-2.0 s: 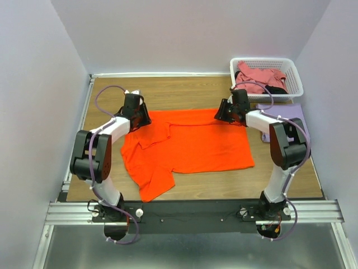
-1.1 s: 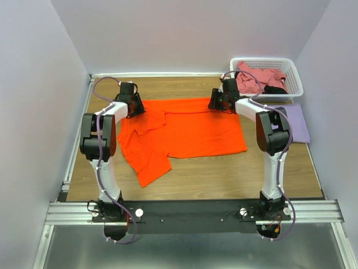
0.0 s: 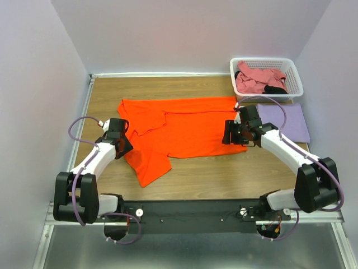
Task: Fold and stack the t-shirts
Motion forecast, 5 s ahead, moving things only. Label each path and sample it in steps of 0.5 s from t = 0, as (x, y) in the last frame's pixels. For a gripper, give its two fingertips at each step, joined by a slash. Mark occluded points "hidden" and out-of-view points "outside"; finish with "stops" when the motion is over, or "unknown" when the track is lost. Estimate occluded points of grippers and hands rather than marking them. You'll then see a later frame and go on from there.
orange t-shirt: (178, 133) (178, 133) (178, 133) (178, 133) (178, 133) (178, 133) (177, 131) (176, 129) (177, 126) stops
robot's left gripper: (123, 152)/(128, 149) (121, 156)/(126, 153) (124, 151)/(124, 151) (124, 150)/(124, 150) (124, 150)/(124, 150) (124, 150)/(124, 150) (121, 151)/(121, 151) (119, 139)/(119, 139) (121, 132)/(121, 132) (121, 126)/(121, 126) (121, 126)/(123, 125)
robot's right gripper: (223, 141)/(233, 141) (223, 143)/(234, 143) (228, 143)/(240, 144) (242, 146)/(252, 152) (242, 148)/(248, 153) (242, 148)/(245, 150) (247, 156)/(247, 156) (247, 141)/(247, 141) (246, 133)/(246, 133) (245, 131)/(245, 131) (244, 130)/(244, 130)

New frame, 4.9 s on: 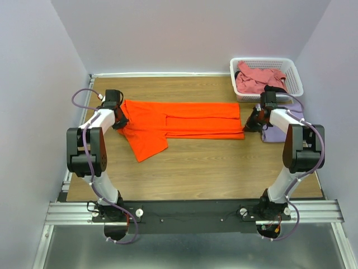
robot's left gripper: (122, 126)/(122, 126) (114, 132)/(125, 126) (123, 147)/(135, 142) (140, 156)/(149, 154) (146, 150)/(146, 150) (144, 111)/(144, 111) (148, 104)/(148, 104) (137, 103)/(147, 101) (123, 111)/(129, 109) (122, 126)/(123, 125) (117, 134)/(117, 134)
robot's right gripper: (244, 130)/(244, 130) (242, 122)/(251, 127) (239, 125)/(251, 131) (237, 126)/(249, 132) (237, 127)/(248, 133) (236, 128)/(247, 133) (234, 129)/(245, 134) (234, 130)/(245, 134) (230, 133)/(238, 137) (232, 133)/(236, 135) (234, 136)/(238, 139)

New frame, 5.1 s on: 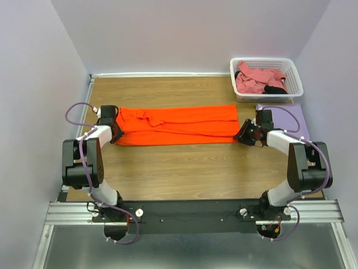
orange t-shirt: (178, 126) (181, 130) (181, 130) (181, 130) (181, 130) (180, 131) (180, 131) stops
robot's left gripper: (116, 137)/(117, 137) (108, 133)/(115, 129) (152, 130)/(158, 129) (165, 141)/(171, 141) (165, 142)/(171, 142) (166, 143)/(171, 143) (166, 144)/(171, 144) (166, 144)/(171, 144) (165, 144)/(170, 144) (164, 146)/(169, 146) (152, 131)/(157, 130)
robot's right gripper: (235, 138)/(239, 141) (223, 137)/(230, 138) (206, 140)/(213, 138) (205, 140)/(211, 137) (208, 139)/(208, 139) (208, 126)/(209, 126) (218, 119)/(225, 116) (221, 133)/(233, 127) (227, 130)/(239, 124) (236, 120)/(249, 116) (222, 120)/(234, 120)

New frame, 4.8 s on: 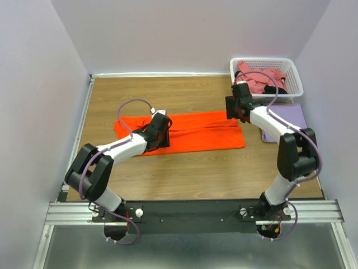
orange t-shirt: (179, 133) (179, 133) (183, 135) (186, 136) stops
robot's left gripper: (162, 143)/(168, 143) (121, 134)/(126, 131) (116, 150)/(121, 147) (113, 137)/(120, 133) (118, 142)/(125, 138) (119, 151)/(126, 144) (121, 158)/(126, 154) (123, 153)/(123, 153) (116, 156)/(123, 148) (112, 132)/(121, 124) (130, 122)/(138, 116)
robot's right gripper: (231, 115)/(244, 114) (222, 139)/(233, 140) (238, 141)/(246, 147) (229, 139)/(237, 143) (178, 137)/(184, 136) (186, 140)/(191, 139) (215, 134)/(222, 134) (238, 140)/(244, 143) (241, 140)/(247, 144) (192, 126)/(198, 124) (163, 130)/(166, 127)

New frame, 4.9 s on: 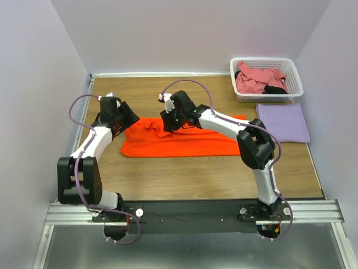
robot's left gripper: (130, 124)/(138, 118) (142, 123)/(149, 120) (144, 125)/(150, 122) (146, 119)/(146, 119) (146, 119)/(146, 119) (146, 119)/(146, 119) (146, 119)/(146, 119) (144, 119)/(144, 119) (141, 130)/(141, 130) (139, 132)/(139, 132) (132, 132)/(140, 128)
robot's right gripper: (164, 130)/(168, 127) (160, 136)/(163, 133) (160, 138)/(163, 135) (159, 139)/(162, 136) (159, 136)/(161, 134) (161, 134)/(161, 134) (161, 127)/(161, 127) (164, 134)/(164, 134) (162, 139)/(162, 139) (164, 143)/(164, 143) (166, 144)/(171, 139)

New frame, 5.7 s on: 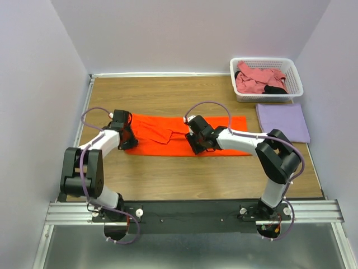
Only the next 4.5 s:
orange t-shirt: (187, 136) (187, 145) (186, 147) (186, 147) (191, 137) (196, 127) stops
robot's left gripper: (132, 146)/(136, 145) (141, 107)/(146, 106) (133, 91)/(147, 87) (119, 105)/(135, 102) (128, 116)/(143, 114) (140, 122)/(153, 122) (151, 143)/(163, 143) (160, 160)/(172, 160) (164, 167)/(175, 167) (166, 171)/(177, 170)
robot's right gripper: (193, 151)/(199, 147) (175, 162)/(179, 159) (166, 128)/(170, 126) (160, 122)/(163, 122) (176, 104)/(179, 104) (185, 98)/(191, 98) (207, 144)/(215, 145) (215, 169)/(223, 170) (216, 173)/(222, 174) (220, 175)/(220, 175)

